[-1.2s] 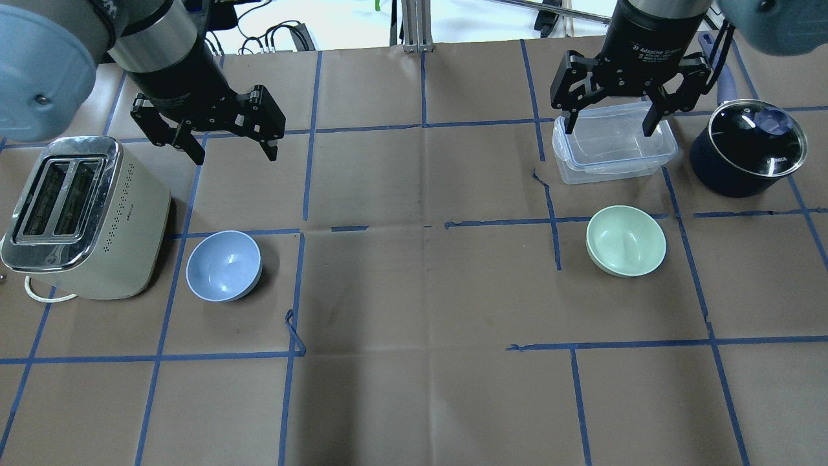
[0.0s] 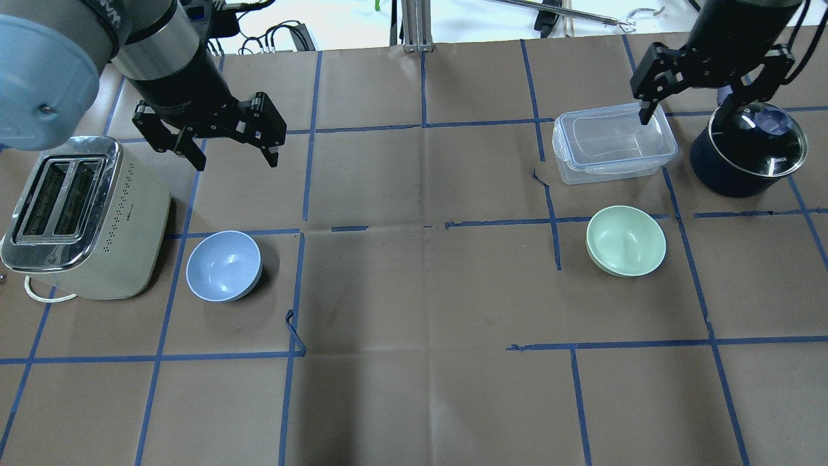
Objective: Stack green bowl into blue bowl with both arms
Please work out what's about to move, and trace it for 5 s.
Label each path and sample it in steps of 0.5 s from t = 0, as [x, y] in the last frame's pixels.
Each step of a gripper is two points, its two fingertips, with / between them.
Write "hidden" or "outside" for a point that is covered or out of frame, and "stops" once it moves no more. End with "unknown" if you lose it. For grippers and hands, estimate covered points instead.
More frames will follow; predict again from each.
blue bowl: [224, 267] [224, 267] [224, 267] [224, 267] [224, 268] [227, 266] [288, 231] [369, 209] [410, 215] [421, 219] [424, 219]
green bowl: [626, 241] [626, 241] [626, 241] [626, 241] [626, 241] [627, 240] [633, 229] [648, 200] [654, 161] [623, 144] [604, 142]
robot's left gripper: [206, 166]/[273, 163] [202, 200]/[261, 200] [220, 246]/[269, 248] [231, 266]/[276, 268] [247, 275]/[272, 277] [261, 270]/[264, 270] [321, 229]/[323, 229] [410, 206]/[412, 206] [445, 214]/[447, 214] [448, 219]/[454, 219] [435, 200]/[481, 196]
robot's right gripper: [646, 122]/[716, 125] [703, 158]/[767, 163] [674, 209]/[731, 214] [648, 235]/[699, 239] [642, 239]/[690, 241] [652, 242]/[673, 243] [663, 234]/[665, 234] [685, 204]/[688, 204] [697, 159]/[699, 159] [663, 144]/[666, 144] [648, 145]/[651, 146]

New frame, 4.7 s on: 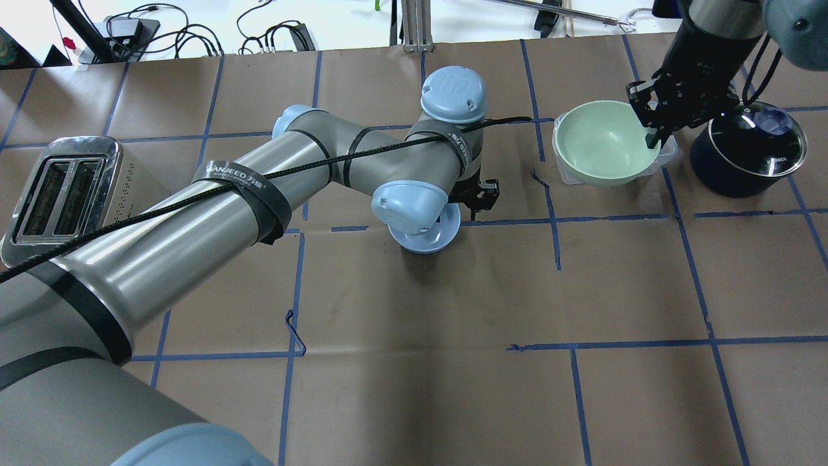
green bowl: [608, 142] [601, 142] [594, 142] [533, 143] [452, 161] [429, 182] [422, 203] [428, 216] stops
robot's left gripper: [439, 216]/[469, 215] [416, 179]/[469, 173] [339, 160]/[399, 151] [249, 157]/[314, 150] [203, 166]/[269, 162] stops
robot's right gripper: [651, 145]/[654, 145] [647, 146]/[650, 146] [640, 146]/[643, 146] [582, 146]/[585, 146] [490, 166]/[492, 167] [464, 189]/[467, 189] [458, 206]/[460, 206] [447, 207]/[457, 209] [435, 185]/[476, 193] [474, 149]/[534, 154] [555, 143]/[623, 145]

